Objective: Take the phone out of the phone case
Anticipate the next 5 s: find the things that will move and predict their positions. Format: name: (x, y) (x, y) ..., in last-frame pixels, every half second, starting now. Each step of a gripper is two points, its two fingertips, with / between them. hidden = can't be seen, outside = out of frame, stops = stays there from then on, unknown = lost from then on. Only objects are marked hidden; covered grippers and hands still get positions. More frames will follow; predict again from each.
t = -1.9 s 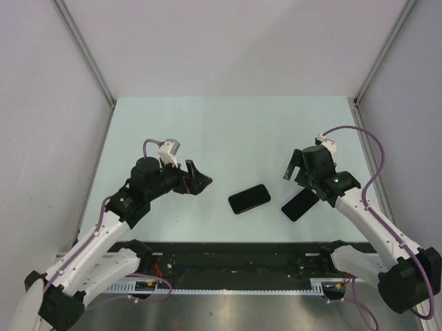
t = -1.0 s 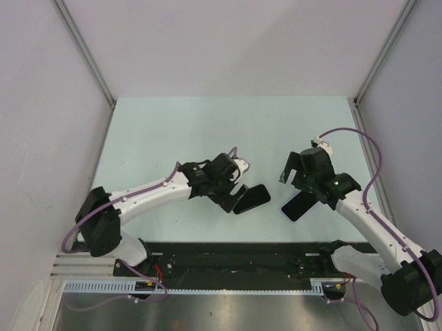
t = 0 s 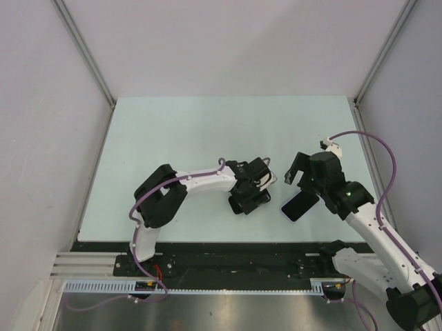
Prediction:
phone in black case: (249, 200) (248, 199) (249, 197) (250, 201) (255, 192) (249, 187) (244, 187) (243, 188) (240, 188) (237, 190) (236, 192)
robot's left gripper: (234, 193)/(247, 211) (236, 195)/(247, 210) (236, 194)/(249, 204) (238, 198)/(250, 207) (224, 176)/(238, 183) (227, 184)/(235, 188) (243, 191)/(246, 194) (244, 190)/(244, 190) (239, 192)/(239, 192) (237, 194)/(237, 195) (236, 197)/(236, 197)
robot's right gripper: (287, 175)/(310, 183) (289, 176)/(311, 185) (268, 187)/(283, 202) (259, 197)/(263, 204) (263, 186)/(264, 187) (257, 175)/(258, 175) (251, 176)/(252, 176) (253, 169)/(255, 172) (254, 160)/(255, 164) (257, 161)/(256, 166) (250, 166)/(250, 167)

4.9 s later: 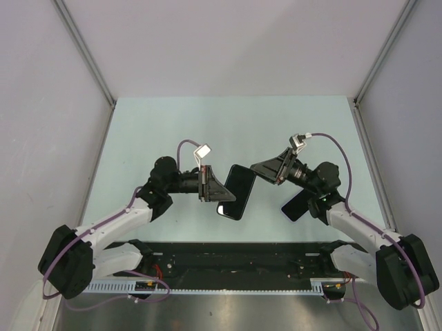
phone in black case: (236, 192) (233, 192) (233, 189) (231, 187) (228, 179) (226, 174) (226, 173) (225, 168) (223, 156) (220, 145) (217, 144)
robot's left gripper: (236, 197)/(236, 197) (233, 195)/(233, 195) (233, 192)/(233, 192) (232, 191)/(232, 191) (229, 183)/(229, 183) (228, 178)/(228, 179) (226, 177)/(226, 178) (225, 172)/(225, 173) (223, 154)/(223, 154) (221, 150)/(221, 149) (219, 148)/(219, 148)
robot's right gripper: (251, 166)/(250, 168) (247, 166)/(247, 166) (245, 166)/(245, 167) (246, 166)/(245, 167) (241, 152)/(239, 154) (237, 146)/(235, 147) (236, 144)/(234, 145) (252, 139)/(241, 150) (246, 175)/(249, 180) (230, 176)/(232, 178) (225, 163)/(225, 165)

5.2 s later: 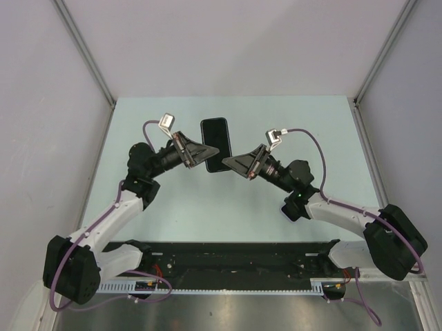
phone in black case: (216, 145) (214, 148) (212, 148) (206, 147) (204, 145) (201, 143) (201, 144) (202, 146) (202, 151) (201, 158) (200, 161)
robot's left gripper: (218, 149)/(218, 148) (216, 141)/(215, 138) (217, 144)/(216, 144) (207, 140)/(207, 139) (206, 140)/(206, 139) (203, 137)/(203, 137) (203, 138)/(203, 138) (204, 139)/(203, 138) (204, 144)/(204, 143) (204, 151)/(204, 151) (203, 154)/(203, 153)
robot's right gripper: (223, 160)/(223, 160) (221, 162)/(221, 162) (223, 164)/(223, 165) (226, 163)/(225, 165) (221, 164)/(221, 165) (218, 161)/(218, 161) (217, 159)/(217, 161) (216, 160)/(216, 160) (214, 169)/(214, 169) (213, 178)/(213, 178) (212, 181)/(212, 181)

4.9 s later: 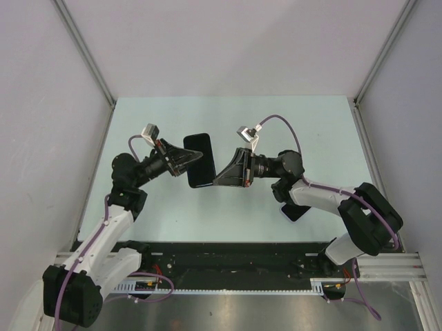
phone in black case: (200, 161) (200, 161) (199, 161) (198, 159) (203, 164) (206, 168) (204, 171) (205, 171) (205, 172) (204, 171) (202, 168)
robot's left gripper: (203, 154)/(203, 153) (203, 155)/(202, 154) (202, 154)/(202, 153) (201, 151)/(201, 150) (207, 155)/(207, 154) (210, 162)/(211, 161) (208, 165)/(209, 165) (210, 166)/(210, 166) (211, 166)/(211, 166) (211, 166)/(211, 166) (208, 162)/(208, 162)
robot's right gripper: (212, 181)/(212, 181) (212, 182)/(212, 182) (211, 182)/(211, 182) (209, 181)/(209, 180) (214, 169)/(216, 167) (237, 151)/(253, 152) (225, 151)/(246, 152) (229, 142)/(241, 144) (222, 150)/(225, 149) (221, 152)/(221, 152) (214, 146)/(214, 147)

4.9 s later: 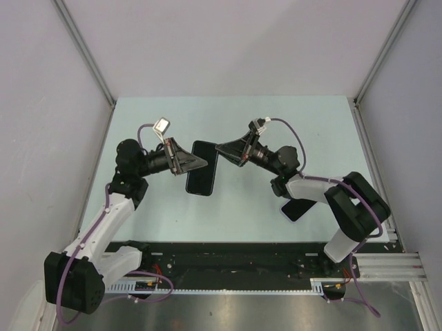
phone in black case: (202, 168) (202, 165) (204, 168) (205, 172) (204, 174) (203, 174) (202, 165) stops
robot's left gripper: (208, 163)/(208, 162) (207, 159)/(207, 159) (209, 161)/(209, 161) (211, 166)/(211, 166) (209, 168)/(209, 168) (208, 167)/(208, 168) (208, 158)/(208, 158) (207, 158)/(207, 158) (202, 152)/(202, 153) (205, 154)/(205, 154) (206, 156)/(206, 156)
robot's right gripper: (215, 147)/(214, 147) (214, 142)/(214, 143) (215, 142)/(214, 144) (213, 146)/(211, 148) (219, 146)/(218, 148) (217, 148)/(216, 148) (218, 138)/(216, 139) (216, 139)/(215, 140) (207, 155)/(207, 155) (228, 134)/(228, 134) (217, 143)/(217, 143)

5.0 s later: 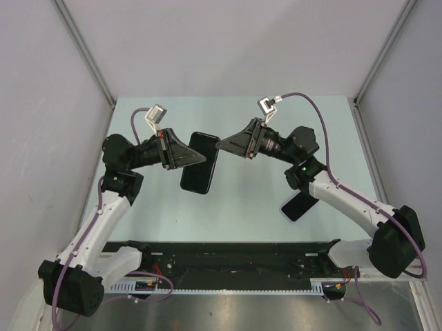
phone in black case: (200, 163) (200, 163) (198, 159) (196, 157) (194, 157) (193, 157) (191, 158) (191, 158) (191, 156) stops
robot's left gripper: (206, 156)/(206, 156) (206, 156)/(206, 156) (204, 153)/(204, 153) (201, 150)/(200, 151) (200, 150)/(200, 151) (199, 152)/(198, 152) (197, 152)/(196, 152) (196, 152)/(196, 152) (195, 148)/(195, 149) (196, 143)/(195, 143) (198, 149)/(198, 149)
robot's right gripper: (216, 143)/(217, 143) (215, 141)/(215, 141) (211, 136)/(211, 136) (210, 131)/(209, 131) (209, 131)/(208, 131) (208, 131)/(208, 131) (207, 129)/(207, 130) (207, 130)/(206, 130) (205, 124)/(204, 125) (200, 122)/(202, 123) (192, 136)/(195, 134)

